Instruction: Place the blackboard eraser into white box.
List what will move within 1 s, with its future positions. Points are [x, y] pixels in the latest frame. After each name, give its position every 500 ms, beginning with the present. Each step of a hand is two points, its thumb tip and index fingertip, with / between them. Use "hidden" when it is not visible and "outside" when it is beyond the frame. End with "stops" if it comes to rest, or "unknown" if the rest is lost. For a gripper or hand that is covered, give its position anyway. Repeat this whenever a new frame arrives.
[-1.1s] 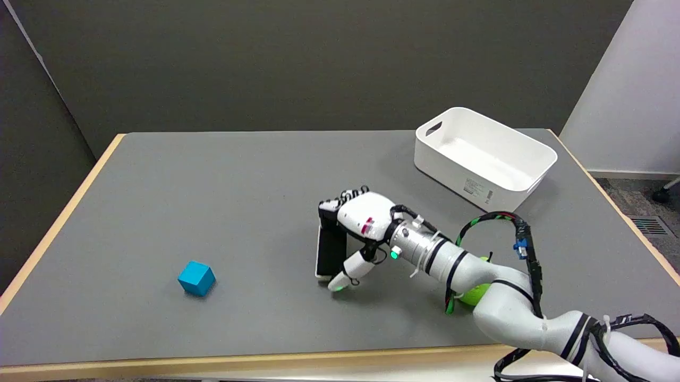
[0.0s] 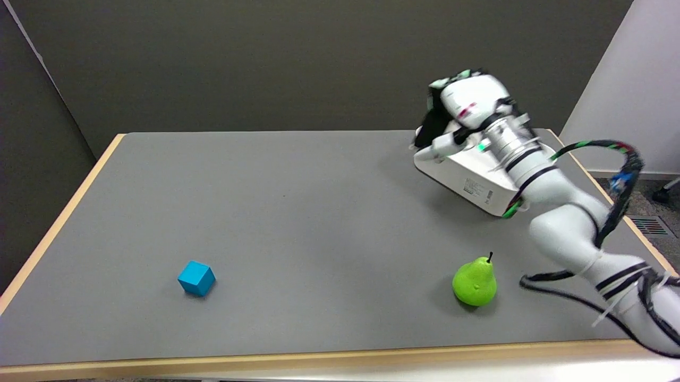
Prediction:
black and white blackboard eraser: [435, 119] [497, 106] hidden
white robot hand: [418, 156]/[431, 88] [471, 141]/[487, 91] [465, 128]/[469, 93]

